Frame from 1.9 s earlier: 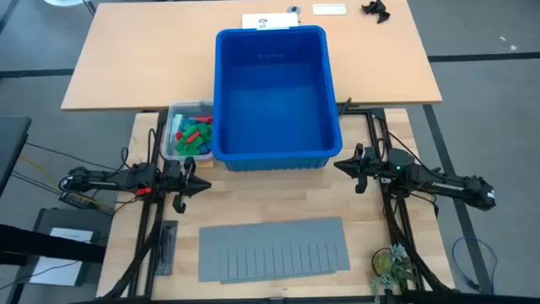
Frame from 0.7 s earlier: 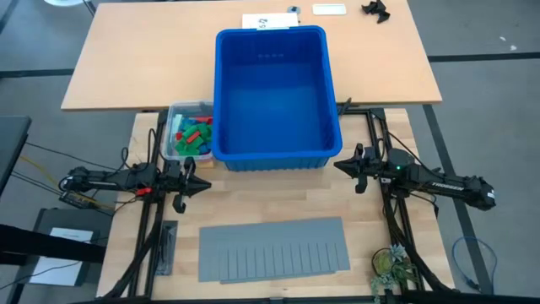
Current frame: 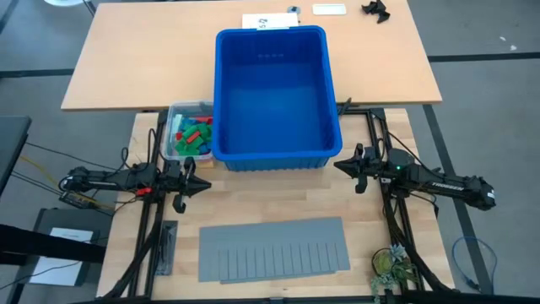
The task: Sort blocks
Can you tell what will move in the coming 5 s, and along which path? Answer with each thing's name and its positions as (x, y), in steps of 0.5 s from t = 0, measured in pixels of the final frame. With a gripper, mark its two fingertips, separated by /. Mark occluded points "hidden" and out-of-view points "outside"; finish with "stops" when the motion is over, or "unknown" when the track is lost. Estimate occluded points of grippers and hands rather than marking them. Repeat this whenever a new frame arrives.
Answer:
robot's left gripper: (211, 186)/(211, 188) (211, 186)/(211, 188) (211, 186)/(211, 188) (211, 186)/(211, 188) (211, 186)/(211, 188) (211, 186)/(211, 188) (211, 186)/(211, 188) (211, 186)/(211, 188) (205, 177)/(204, 179) (206, 169)/(206, 170) (212, 167)/(211, 169)
robot's right gripper: (334, 164)/(334, 163) (334, 164)/(334, 163) (334, 164)/(334, 163) (334, 164)/(334, 163) (334, 164)/(334, 163) (334, 164)/(334, 163) (334, 164)/(334, 163) (334, 164)/(334, 163) (334, 164)/(334, 163) (337, 158)/(337, 158) (343, 151)/(343, 151)

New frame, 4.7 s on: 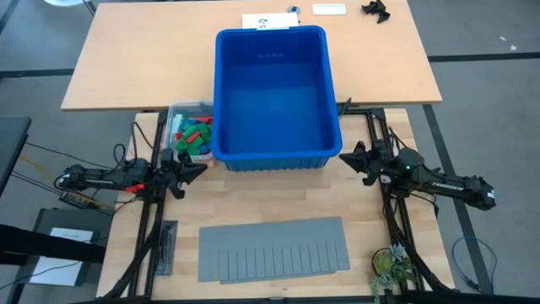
long gray slotted divider: (273, 248) (273, 248) (273, 248) (273, 248) (273, 248) (272, 248) (271, 248) (272, 246) (273, 246) (276, 233) (280, 216)
short gray divider: (275, 252) (275, 252) (275, 252) (275, 252) (275, 252) (275, 252) (274, 252) (275, 250) (275, 250) (279, 237) (284, 219)
robot's left gripper: (208, 168)/(208, 169) (213, 167)/(213, 169) (214, 173)/(215, 175) (211, 187)/(211, 189) (211, 210)/(211, 212) (211, 235)/(211, 237) (215, 238)/(215, 240) (224, 221)/(224, 223) (223, 239)/(223, 241) (222, 236)/(222, 238) (235, 212)/(235, 213)
robot's right gripper: (340, 155)/(340, 155) (343, 151)/(343, 150) (342, 153)/(342, 152) (337, 163)/(337, 163) (327, 223)/(327, 223) (330, 235)/(330, 235) (335, 232)/(335, 232) (337, 218)/(337, 218) (328, 236)/(328, 236) (331, 221)/(331, 221) (337, 199)/(337, 199)

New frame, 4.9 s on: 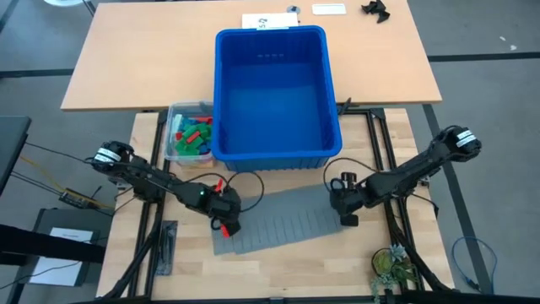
robot's left gripper: (232, 214)/(233, 215) (228, 215)/(230, 218) (214, 208)/(224, 215) (209, 227)/(218, 229) (207, 223)/(216, 225) (214, 224)/(222, 226) (218, 226)/(225, 227) (221, 234)/(226, 235) (215, 236)/(223, 240) (211, 228)/(220, 231) (213, 226)/(221, 228)
robot's right gripper: (337, 201)/(337, 201) (352, 192)/(354, 188) (348, 202)/(355, 195) (345, 204)/(350, 198) (345, 202)/(351, 197) (344, 201)/(349, 197) (344, 202)/(348, 198) (344, 202)/(348, 198) (346, 202)/(349, 197) (348, 203)/(356, 196) (347, 204)/(354, 198)

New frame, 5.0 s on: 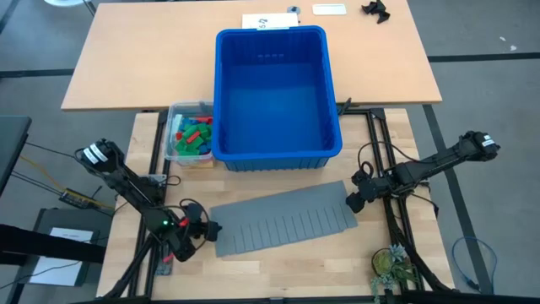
long gray slotted divider: (283, 217) (283, 217) (278, 219) (270, 220) (264, 219) (261, 217) (256, 218) (253, 220) (254, 221) (258, 222) (268, 221)
short gray divider: (285, 218) (286, 218) (281, 219) (274, 220) (266, 221) (263, 220) (260, 220) (257, 220) (258, 220) (262, 221) (272, 221)
robot's left gripper: (213, 226)/(221, 228) (216, 224)/(223, 226) (217, 224)/(224, 226) (219, 223)/(225, 226) (220, 220)/(226, 223) (221, 216)/(227, 219) (223, 215)/(229, 219) (224, 225)/(230, 228) (203, 231)/(214, 236) (182, 233)/(192, 235) (208, 229)/(216, 232)
robot's right gripper: (347, 204)/(354, 198) (342, 205)/(348, 201) (341, 205)/(345, 201) (335, 209)/(336, 204) (328, 206)/(329, 202) (325, 204)/(326, 201) (325, 202)/(325, 202) (326, 208)/(326, 207) (328, 212)/(328, 209) (329, 210)/(329, 205) (330, 210)/(331, 205)

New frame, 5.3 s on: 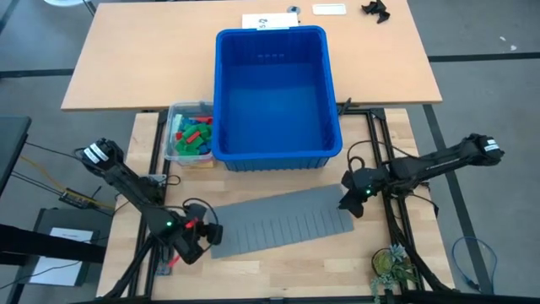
robot's left gripper: (210, 228)/(219, 231) (202, 230)/(210, 232) (208, 229)/(215, 231) (212, 228)/(219, 230) (213, 227)/(220, 229) (212, 227)/(219, 229) (217, 224)/(224, 226) (222, 226)/(228, 228) (197, 225)/(206, 228) (208, 227)/(216, 229) (212, 228)/(218, 231)
robot's right gripper: (340, 208)/(342, 202) (348, 208)/(353, 201) (345, 207)/(350, 201) (345, 207)/(349, 200) (344, 205)/(347, 199) (343, 204)/(346, 199) (342, 205)/(345, 200) stops

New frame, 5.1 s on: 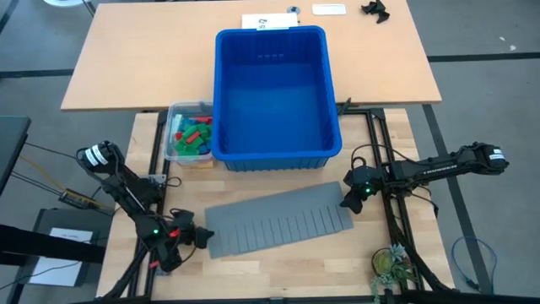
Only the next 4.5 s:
robot's left gripper: (212, 230)/(218, 232) (220, 231)/(224, 232) (221, 236)/(226, 239) (197, 241)/(206, 244) (196, 249)/(206, 252) (204, 245)/(213, 247) (213, 241)/(221, 242) (221, 234)/(226, 235) (222, 231)/(225, 233) (228, 240)/(228, 241)
robot's right gripper: (339, 205)/(342, 199) (339, 205)/(341, 199) (337, 204)/(339, 199) (339, 206)/(341, 201) (338, 206)/(342, 200) (335, 205)/(339, 200) (335, 206)/(338, 201) (334, 206)/(337, 201) (334, 207)/(337, 201) (338, 216)/(338, 211)

